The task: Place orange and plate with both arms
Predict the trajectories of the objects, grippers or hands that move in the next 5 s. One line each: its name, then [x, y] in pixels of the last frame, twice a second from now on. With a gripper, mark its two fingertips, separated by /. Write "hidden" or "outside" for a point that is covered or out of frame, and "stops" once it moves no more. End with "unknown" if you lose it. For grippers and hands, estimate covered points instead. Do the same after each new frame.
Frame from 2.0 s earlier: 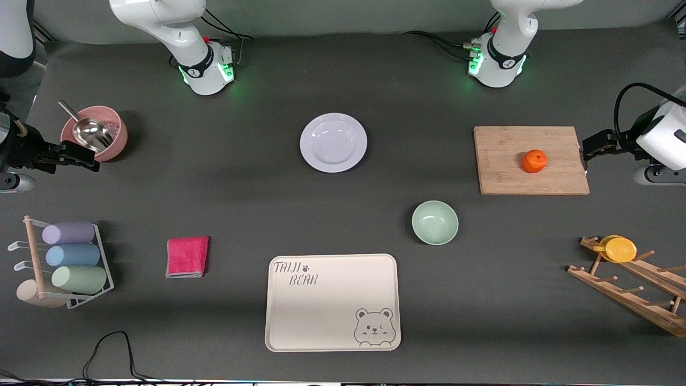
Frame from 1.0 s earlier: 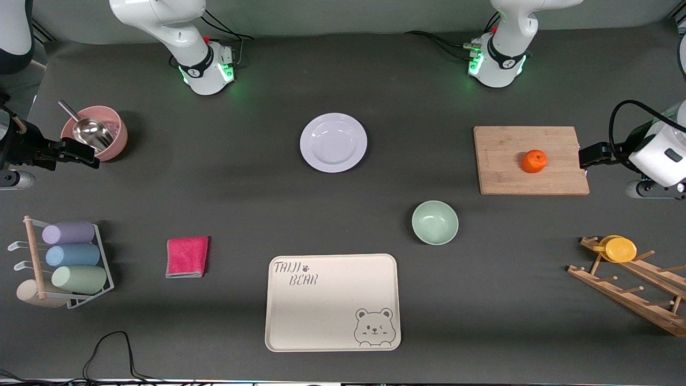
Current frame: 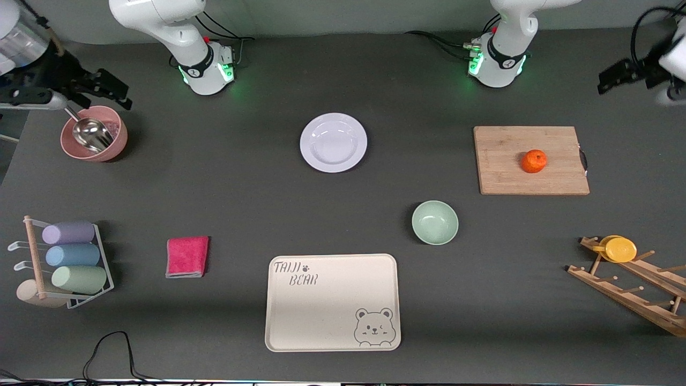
orange: [534, 161] [534, 161] [534, 161] [534, 161] [534, 161] [534, 163] [546, 164] [602, 153] [628, 154] [568, 162] [509, 169]
robot's left gripper: [601, 91]/[646, 85] [581, 87]/[621, 83] [544, 129]/[576, 126] [527, 150]/[555, 148] [521, 153]/[548, 152] [524, 156]/[542, 155] [533, 157]/[552, 156] [588, 143]/[613, 141] [617, 144]/[646, 143] [607, 151]/[635, 150] [539, 159]/[565, 155]
robot's right gripper: [91, 106]/[129, 107] [128, 99]/[165, 99] [148, 98]/[182, 94] [190, 114]/[215, 103] [231, 125]/[245, 112] [254, 138]/[261, 124] [267, 139]/[270, 126] [267, 138]/[271, 126] [267, 139]/[270, 129] stops

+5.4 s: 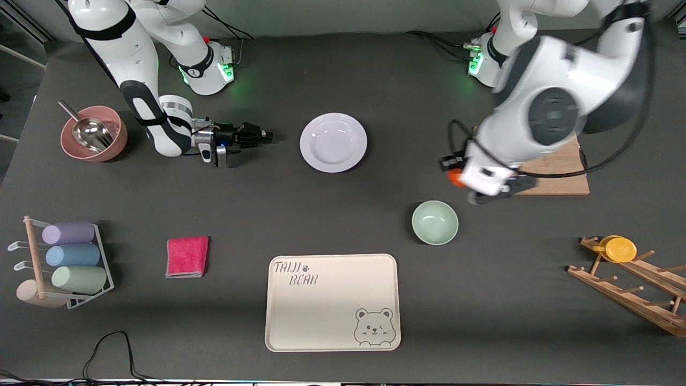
orange: [463, 175] hidden hidden [333, 152] [333, 151] [333, 150] [333, 150] [333, 150] [335, 152] [332, 156] [328, 161]
robot's left gripper: [450, 166]/[474, 158] [363, 162]/[383, 154] [323, 150]/[341, 145] [323, 146]/[339, 142] [320, 146]/[344, 141] [347, 154]/[376, 146] [438, 170]/[473, 162] [534, 172]/[574, 168] [572, 158]/[615, 156] [577, 142]/[621, 139] [582, 154]/[627, 150]
robot's right gripper: [272, 139]/[273, 135] [272, 140]/[273, 136] [272, 140]/[273, 136] [271, 140]/[273, 136] [271, 140]/[273, 136] [277, 145]/[278, 141] [296, 148]/[298, 144] [309, 150]/[310, 146] [312, 148]/[312, 148] [307, 152]/[308, 152] [300, 155]/[300, 154]

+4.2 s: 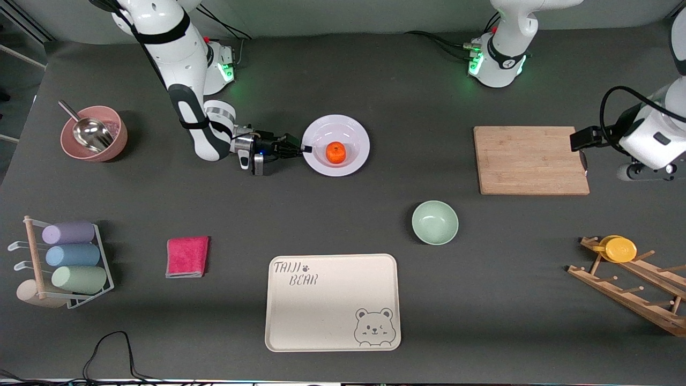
orange: [336, 152] [331, 157] [327, 172] [328, 243] [326, 291] stops
pale lavender plate: [336, 145] [331, 150] [328, 164] [328, 233] [327, 280] stops
robot's left gripper: [574, 149]/[618, 146] [579, 145]/[624, 141] [584, 157]/[629, 153] [593, 158]/[639, 154] [608, 157]/[656, 152] [615, 157]/[664, 152] [618, 157]/[668, 152] [631, 156]/[681, 150] [634, 156]/[685, 149] [629, 156]/[678, 149] [623, 153]/[670, 148]
robot's right gripper: [312, 150]/[312, 150] [302, 150]/[302, 150] [300, 170]/[300, 170] [298, 241]/[298, 241] [294, 289]/[294, 289] [299, 290]/[299, 290] [301, 286]/[301, 286] [301, 286]/[303, 285] [276, 285]/[285, 285] [200, 265]/[224, 259] [88, 212]/[126, 208]

